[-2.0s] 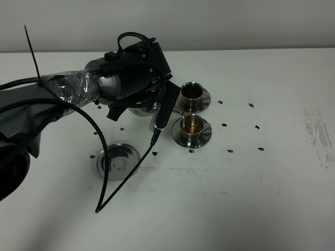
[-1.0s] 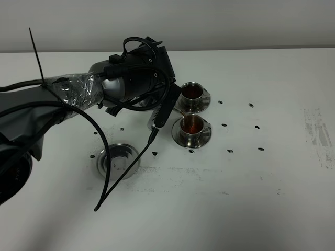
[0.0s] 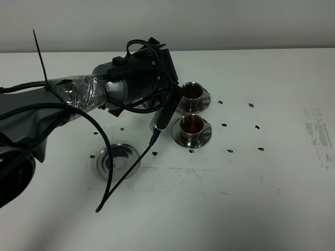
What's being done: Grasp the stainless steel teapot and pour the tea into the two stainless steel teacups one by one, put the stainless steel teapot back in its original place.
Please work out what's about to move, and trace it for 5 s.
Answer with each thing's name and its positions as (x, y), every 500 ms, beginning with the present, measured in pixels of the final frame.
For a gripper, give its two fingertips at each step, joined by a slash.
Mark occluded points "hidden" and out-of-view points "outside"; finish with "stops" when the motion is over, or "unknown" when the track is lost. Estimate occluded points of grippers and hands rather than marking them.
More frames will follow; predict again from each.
stainless steel teapot: (149, 94) (151, 95) (152, 95) (154, 98) (155, 98) (159, 98) (153, 96) (150, 102) (149, 112) (141, 116) (127, 129)
black robot gripper: (132, 85)/(131, 92) (134, 86)/(132, 93) (135, 86)/(134, 93) (135, 92)/(134, 99) (133, 96)/(134, 103) (135, 102)/(138, 108) (130, 106)/(134, 111) (128, 114)/(133, 120) (129, 125)/(133, 131) (119, 131)/(124, 136) (104, 145)/(109, 151)

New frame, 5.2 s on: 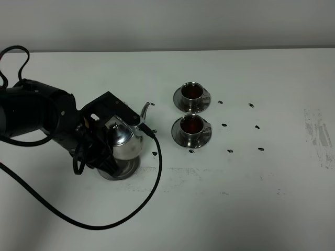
stainless steel teapot: (121, 136) (116, 147) (115, 149) (116, 149) (116, 151) stops
black robot gripper: (97, 153)/(102, 158) (93, 165)/(98, 170) (93, 166)/(98, 172) (93, 167)/(98, 173) (93, 169)/(99, 174) (93, 169)/(99, 176) (90, 160)/(103, 175) (87, 135)/(90, 153) (54, 125)/(46, 158) outside outside

